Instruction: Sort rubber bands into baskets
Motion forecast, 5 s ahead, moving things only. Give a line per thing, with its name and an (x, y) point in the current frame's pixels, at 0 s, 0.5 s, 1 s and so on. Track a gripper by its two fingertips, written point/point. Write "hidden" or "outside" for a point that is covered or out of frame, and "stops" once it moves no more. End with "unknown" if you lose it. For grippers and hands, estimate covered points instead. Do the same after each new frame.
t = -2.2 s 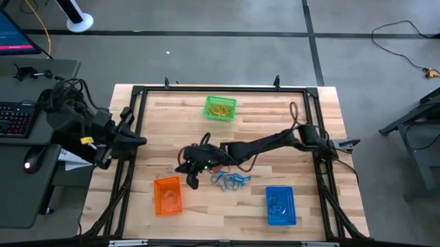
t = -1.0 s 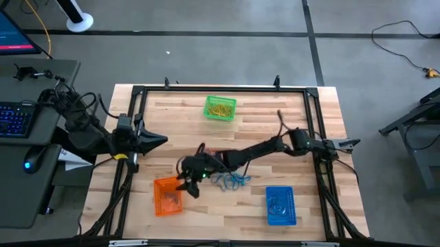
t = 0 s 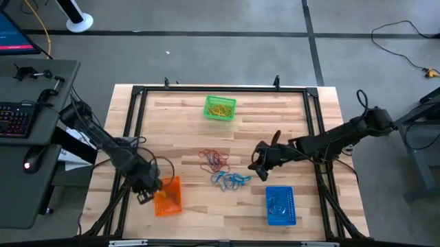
robot's left gripper: (140, 189)/(140, 189) (148, 186)/(148, 186) (155, 182)/(155, 182) (155, 180)/(155, 180) (152, 169)/(152, 169) (168, 144)/(168, 144) (177, 153)/(177, 153) stops
robot's right gripper: (248, 168)/(248, 168) (245, 165)/(245, 165) (245, 165)/(245, 165) (245, 165)/(245, 165) (241, 164)/(242, 163) (215, 162)/(217, 154) (214, 166)/(217, 159) (215, 166)/(218, 160) (216, 167)/(217, 164) (213, 162)/(214, 162) (225, 172)/(225, 172)

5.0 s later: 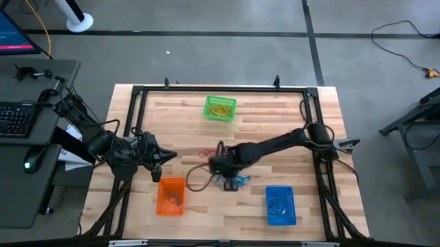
grey-blue rubber band: (219, 180) (193, 190) (176, 197) (175, 200) stops
robot's left gripper: (177, 154)/(177, 154) (178, 151)/(178, 151) (179, 151)/(179, 151) (179, 151)/(179, 151) (179, 151)/(179, 151) (179, 151)/(179, 151) (179, 151)/(179, 151) (179, 151)/(179, 151) (179, 150)/(179, 150) (173, 135)/(173, 135) (170, 128)/(170, 128)
robot's right gripper: (225, 172)/(225, 172) (204, 189)/(204, 189) (177, 201)/(177, 201) (175, 202)/(176, 194) (207, 187)/(206, 176) (225, 154)/(231, 146) (223, 156)/(227, 150) (224, 156)/(227, 151) (229, 157)/(229, 156) (221, 142)/(221, 142) (190, 148)/(190, 148)

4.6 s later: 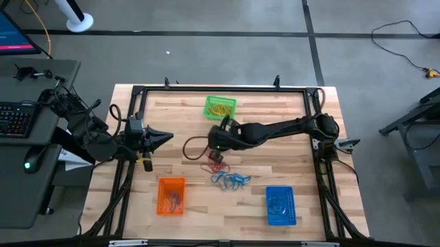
red rubber band: (212, 152) (217, 163) (221, 174) hidden hidden hidden hidden (274, 204) stops
blue rubber band: (241, 180) (241, 180) (241, 180) (241, 180) (241, 180) (241, 180) (241, 180) (241, 180) hidden hidden (236, 169)
robot's left gripper: (173, 134)/(173, 134) (169, 127)/(169, 127) stops
robot's right gripper: (215, 140)/(215, 140) (187, 152)/(187, 152) (193, 170)/(193, 170) (254, 186)/(254, 186) (284, 205)/(284, 205) (273, 198)/(273, 198) (281, 200)/(282, 199) (248, 193)/(252, 185) (251, 183)/(250, 173) (249, 183)/(247, 177) (258, 174)/(258, 174)

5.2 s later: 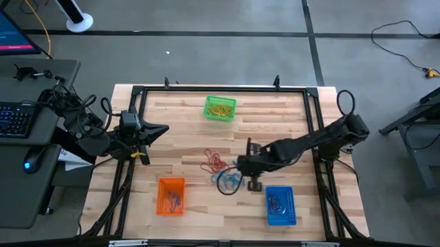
blue rubber band: (236, 169) (200, 180) (184, 189) (181, 198) (179, 204) stops
red rubber band: (213, 158) (213, 158) hidden hidden hidden (213, 158) (214, 158) (219, 154) (227, 152) (251, 163) (265, 169)
robot's right gripper: (245, 172)/(245, 172) (202, 188)/(202, 188) (173, 202)/(173, 202) (171, 204)/(173, 195) (191, 183)/(191, 171) (206, 154)/(213, 147) (207, 154)/(213, 148) (216, 149)/(217, 148) (224, 124)/(224, 124) (248, 135)/(248, 135) (284, 179)/(284, 179)

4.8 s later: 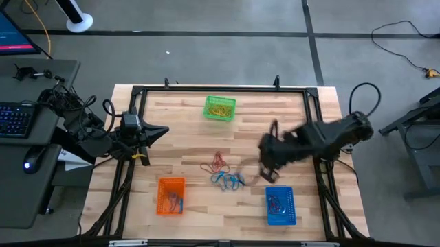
red rubber band: (265, 169) hidden hidden hidden hidden hidden (276, 202) stops
robot's left gripper: (169, 128)/(169, 128) (169, 128)/(169, 128) (169, 128)/(169, 128) (169, 128)/(169, 128) (169, 128)/(169, 128) (169, 128)/(169, 128) (169, 128)/(170, 128) (198, 136)/(199, 137) (208, 156)/(208, 163) (208, 160)/(206, 167) (203, 164)/(203, 164)
robot's right gripper: (268, 161)/(268, 161) (284, 195)/(284, 195) (278, 199)/(278, 199) (282, 203)/(282, 203) (281, 199)/(281, 199) (275, 206)/(279, 197) (234, 174)/(239, 166) (237, 168)/(242, 160) (252, 174)/(257, 166) (254, 176)/(259, 168) (255, 176)/(260, 167)

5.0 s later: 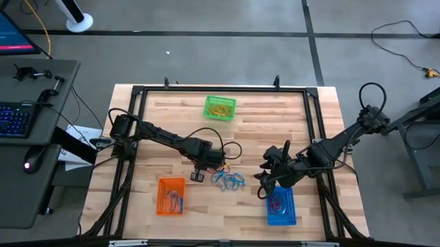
red rubber band: (217, 168) (211, 161) (223, 156) (239, 162) (255, 179) (266, 187) (273, 192) (274, 195) (276, 199) stops
robot's left gripper: (203, 164)/(203, 164) (201, 153)/(201, 153) (215, 148)/(215, 148) (234, 154)/(234, 154) (259, 173)/(259, 173) (267, 181)/(267, 181) (273, 186)/(273, 186) (275, 191)/(275, 191) (274, 188)/(275, 192) (246, 156)/(247, 164) (201, 150)/(203, 156)
robot's right gripper: (255, 176)/(260, 167) (255, 173)/(261, 164) (244, 167)/(249, 158) (255, 153)/(260, 143) (262, 146)/(267, 137) (271, 169)/(276, 161) (289, 190)/(296, 183) (291, 191)/(298, 185) (288, 190)/(295, 185) (275, 184)/(281, 179) (241, 170)/(246, 164)

